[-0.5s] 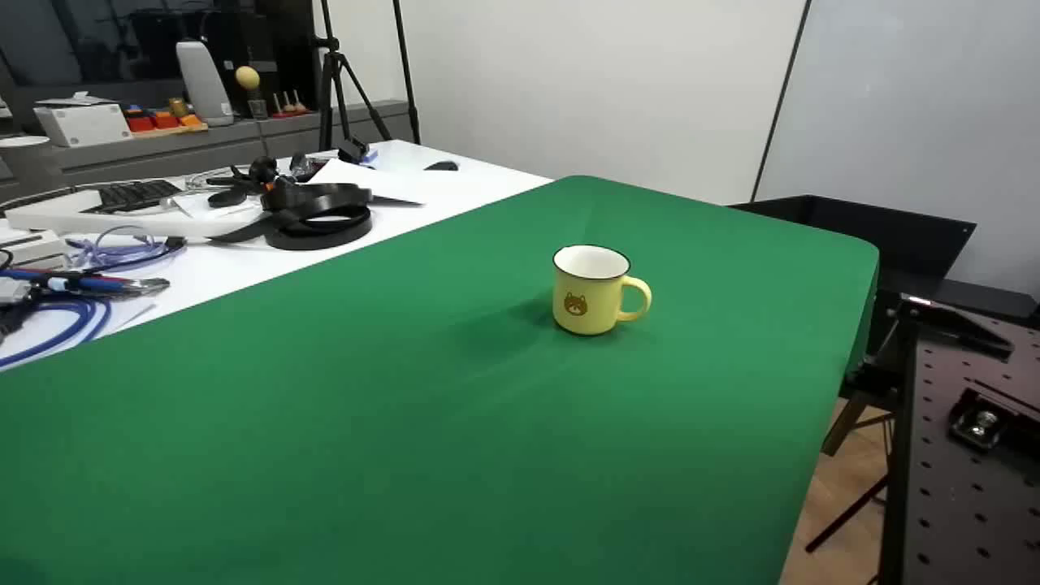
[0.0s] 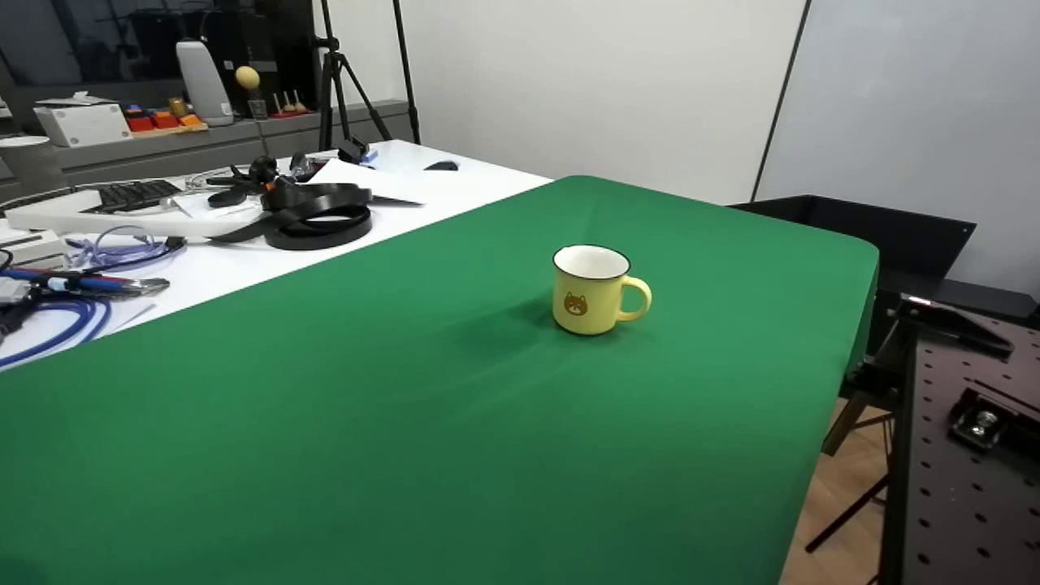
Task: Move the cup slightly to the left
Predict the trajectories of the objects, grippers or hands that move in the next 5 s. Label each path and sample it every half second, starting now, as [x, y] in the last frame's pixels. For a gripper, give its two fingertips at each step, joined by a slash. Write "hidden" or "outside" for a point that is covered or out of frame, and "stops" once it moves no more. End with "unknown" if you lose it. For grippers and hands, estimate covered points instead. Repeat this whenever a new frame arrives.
robot gripper: outside outside [632, 41]/[673, 28] [630, 77]/[668, 63] [628, 119]/[662, 103] [610, 190]/[642, 170] [594, 237]/[623, 212] [589, 251]/[614, 226] [594, 256]/[612, 238] [599, 261]/[609, 249] [596, 264]/[601, 256]

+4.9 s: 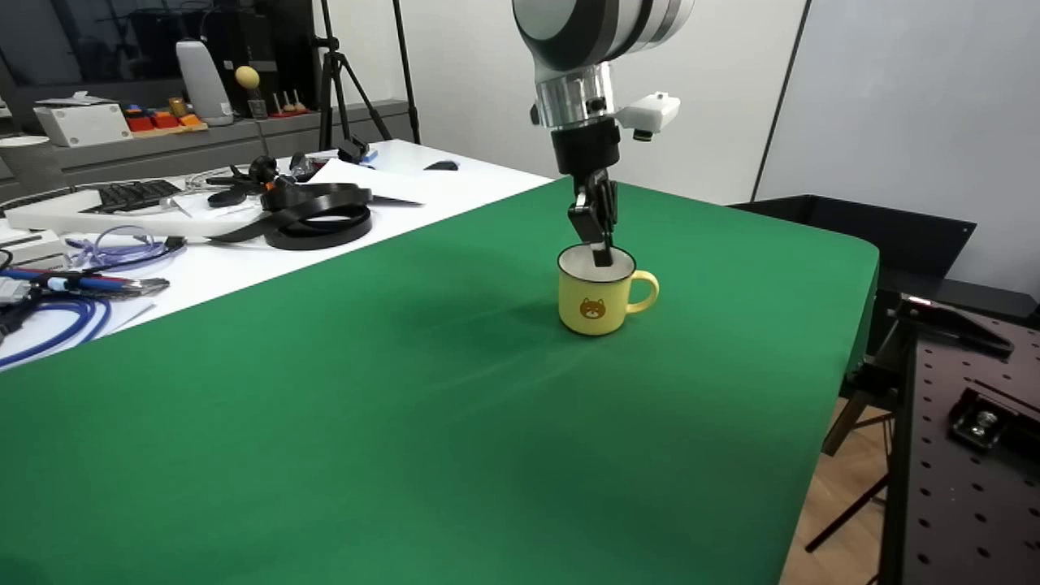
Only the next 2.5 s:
yellow mug with bear print: [600, 289] [574, 284] [548, 279] [527, 278] [515, 296] [515, 297]
robot gripper: [603, 265]/[608, 257] [579, 260]/[583, 252] [554, 255]/[558, 248] [534, 253]/[537, 247] [523, 271]/[530, 263] [510, 264]/[531, 254]

